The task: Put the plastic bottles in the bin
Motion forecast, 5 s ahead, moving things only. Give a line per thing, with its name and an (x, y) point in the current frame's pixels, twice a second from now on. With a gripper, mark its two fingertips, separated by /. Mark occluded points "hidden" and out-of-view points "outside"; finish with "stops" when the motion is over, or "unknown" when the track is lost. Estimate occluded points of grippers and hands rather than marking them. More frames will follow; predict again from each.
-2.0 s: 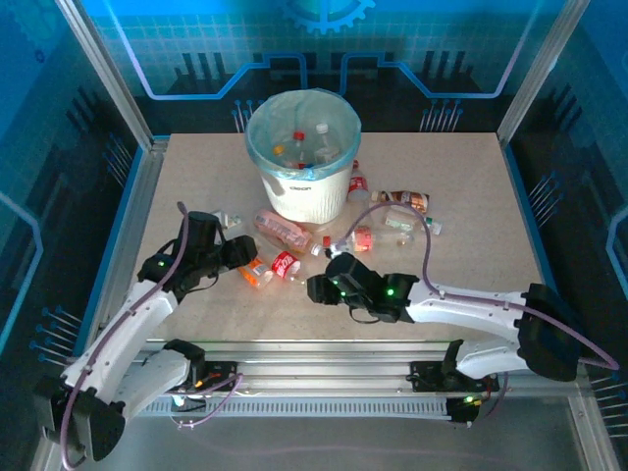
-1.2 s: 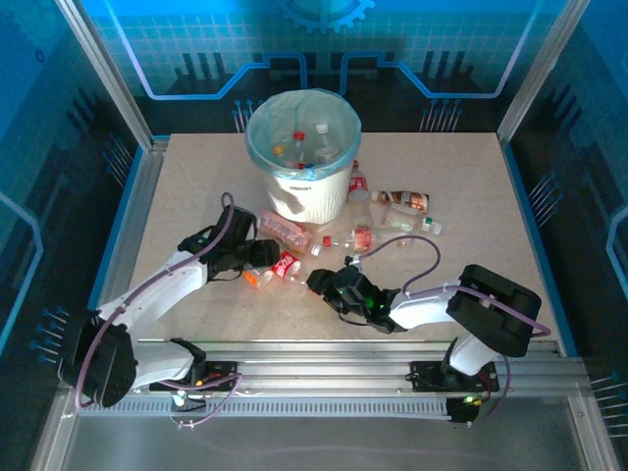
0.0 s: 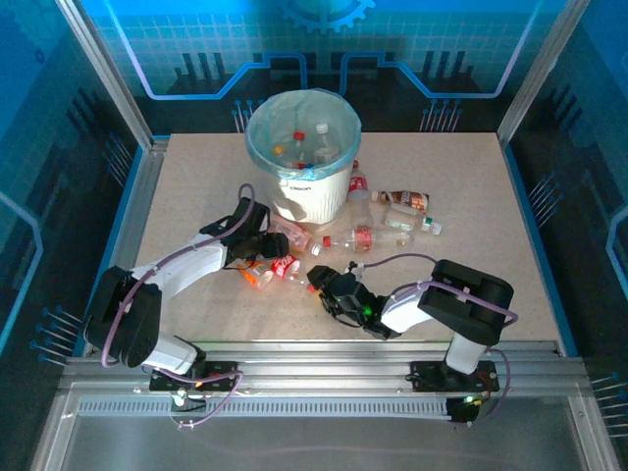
clear cola bottle with red label: (280, 262) (278, 260) (277, 260) (292, 258) (311, 255) (331, 252) (331, 248) (327, 254) (323, 240) (321, 210) (317, 175)
robot's left gripper: (266, 250)/(284, 248) (266, 249)/(284, 247) (265, 248)/(283, 246) (260, 219)/(282, 225) (296, 244)/(302, 282) (317, 256)/(316, 290) (319, 248)/(321, 284) (332, 251)/(332, 282) (336, 250)/(337, 270) (307, 150)/(322, 168) (318, 105)/(333, 113)
robot's right gripper: (310, 272)/(317, 286) (308, 269)/(312, 282) (311, 273)/(313, 281) (326, 267)/(330, 273) (363, 250)/(370, 252) (370, 259)/(379, 258) (376, 260)/(384, 260) (366, 266)/(375, 265) (364, 261)/(372, 260) (395, 211)/(419, 208) (394, 204)/(419, 202)

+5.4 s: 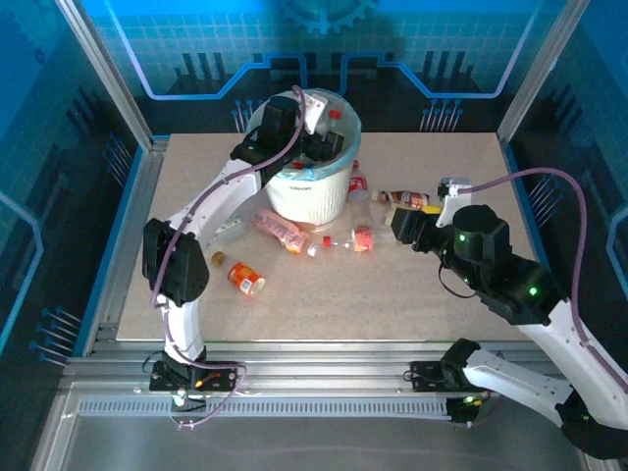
bottle with orange label: (240, 275) (240, 275) (240, 275) (240, 275) (240, 275) (240, 275) (240, 277) (253, 266) (278, 249) (292, 245) (291, 236)
robot's left gripper: (314, 123)/(339, 136) (311, 115)/(335, 127) (292, 105)/(319, 116) (218, 189)/(249, 193) (175, 259)/(208, 249) (171, 261)/(195, 241) (175, 261)/(199, 241) (183, 232)/(208, 217) (234, 203)/(251, 200) (269, 207)/(278, 207) (264, 190)/(272, 189)
robot's right gripper: (399, 209)/(423, 209) (393, 210)/(416, 210) (359, 217)/(381, 213) (267, 268)/(287, 248) (242, 296)/(259, 273) (233, 294)/(249, 272) (243, 294)/(255, 279) (260, 295)/(274, 281) (286, 278)/(300, 263) (295, 276)/(309, 260) (298, 272)/(319, 251)

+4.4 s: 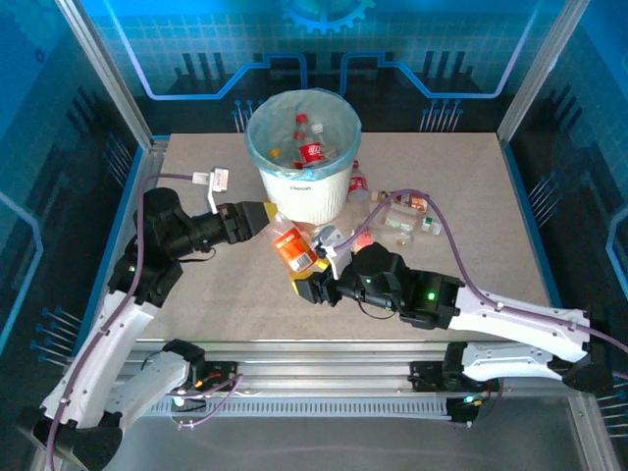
bottle with orange label: (292, 245) (289, 242) (298, 209) (306, 176) (313, 153) stops
robot's left gripper: (266, 208)/(276, 207) (269, 203)/(275, 202) (263, 95)/(276, 95) (306, 99)/(319, 104) (313, 123)/(326, 128) (313, 137)/(325, 142) (305, 103)/(328, 111) (264, 144)/(288, 154) (241, 220)/(263, 225) (259, 230)/(278, 243) (283, 253)/(292, 281)
robot's right gripper: (295, 274)/(309, 258) (295, 277)/(314, 256) (329, 231)/(358, 215) (351, 220)/(381, 209) (357, 224)/(387, 214) (361, 224)/(390, 214) (357, 225)/(386, 215) (346, 231)/(372, 222) (341, 256)/(357, 231) (378, 243)/(383, 215) (375, 243)/(376, 218)

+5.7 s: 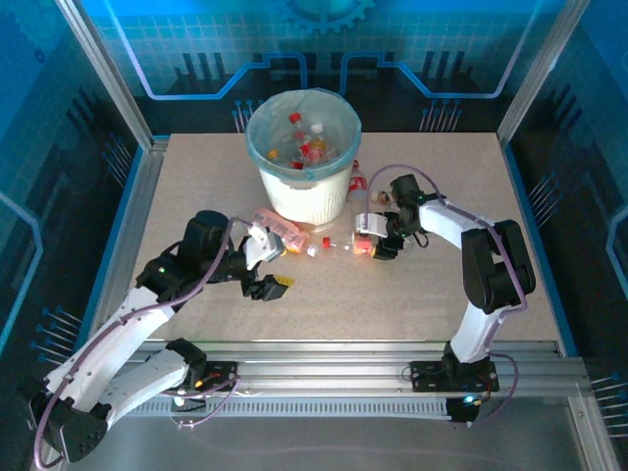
clear bottle with red cap and coral label: (367, 243) (365, 249) (367, 248) (352, 252) (338, 256) (325, 259) (324, 260) (325, 259) (320, 238) (314, 123) (325, 122)
robot's left gripper: (286, 253)/(294, 281) (284, 253)/(293, 280) (273, 231)/(288, 255) (280, 190)/(295, 205) (292, 204)/(300, 222) (292, 212)/(298, 229) (289, 210)/(298, 229) (295, 220)/(299, 229) (290, 197)/(295, 203) (281, 84)/(293, 88) (315, 82)/(326, 87)
robot's right gripper: (373, 253)/(374, 231) (374, 258)/(374, 240) (377, 258)/(379, 241) (364, 265)/(369, 246) (342, 271)/(348, 254) (331, 276)/(337, 259) (331, 278)/(337, 262) (330, 276)/(335, 259) (331, 269)/(346, 241) (354, 242)/(379, 215) (369, 228)/(395, 204)

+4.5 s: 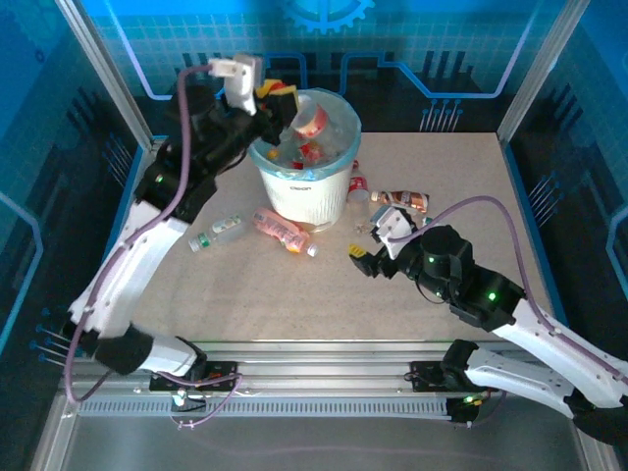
clear cola bottle with red label: (306, 150) (306, 150) (302, 153) (298, 155) (294, 157) stops
clear bottle with red cap and coral label: (314, 123) (325, 122) (322, 133) (319, 144) (319, 152) stops
clear cola bottle with red label: (359, 197) (359, 197) (359, 197) (359, 197) (359, 197) (359, 197) (359, 197) (359, 197) (366, 199) (378, 202) (390, 205)
robot's left gripper: (281, 86)/(293, 90) (315, 82)/(325, 86) (329, 119)/(338, 124) (317, 138)/(326, 140) (309, 111)/(326, 115) (267, 118)/(288, 126) (255, 218)/(276, 240) (264, 243)/(283, 264) (263, 241)/(283, 262) (258, 221)/(279, 242) (278, 186)/(296, 198)
robot's right gripper: (353, 243)/(378, 216) (369, 228)/(395, 204) (364, 232)/(388, 207) (363, 234)/(386, 209) (365, 235)/(389, 210) (365, 213)/(394, 200) (363, 196)/(389, 193) (351, 201)/(374, 200) (351, 211)/(369, 210) (364, 210)/(378, 210) (387, 230)/(400, 228)

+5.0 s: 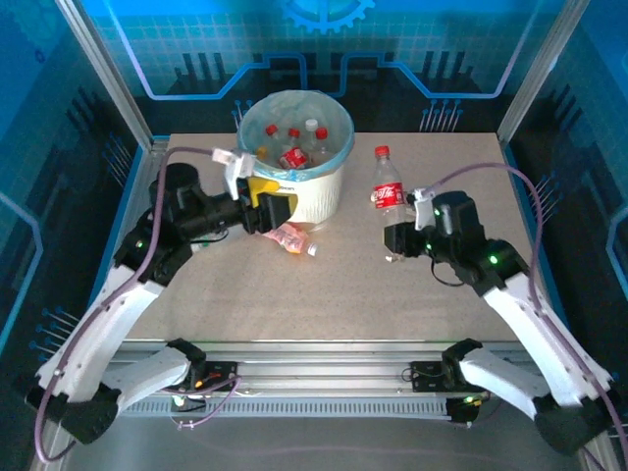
clear cola bottle with red label: (390, 205) (354, 236) (341, 245) (328, 210) (300, 116) (297, 123) (302, 129) (305, 139) (308, 155) (303, 160) (304, 160)
robot's left gripper: (280, 186)/(297, 198) (322, 195)/(333, 203) (325, 193)/(330, 197) (307, 165)/(314, 169) (274, 70)/(286, 73) (280, 76)/(292, 80) (293, 89)/(304, 93) (295, 98)/(305, 101) (305, 120)/(314, 124) (312, 140)/(321, 144) (310, 136)/(324, 142)
robot's right gripper: (387, 231)/(400, 228) (361, 265)/(369, 254) (350, 273)/(357, 261) (350, 257)/(369, 236) (347, 235)/(369, 212) (340, 238)/(361, 214) (334, 237)/(354, 214) (336, 238)/(355, 215) (337, 238)/(356, 216) (340, 238)/(361, 215) (342, 239)/(362, 216)

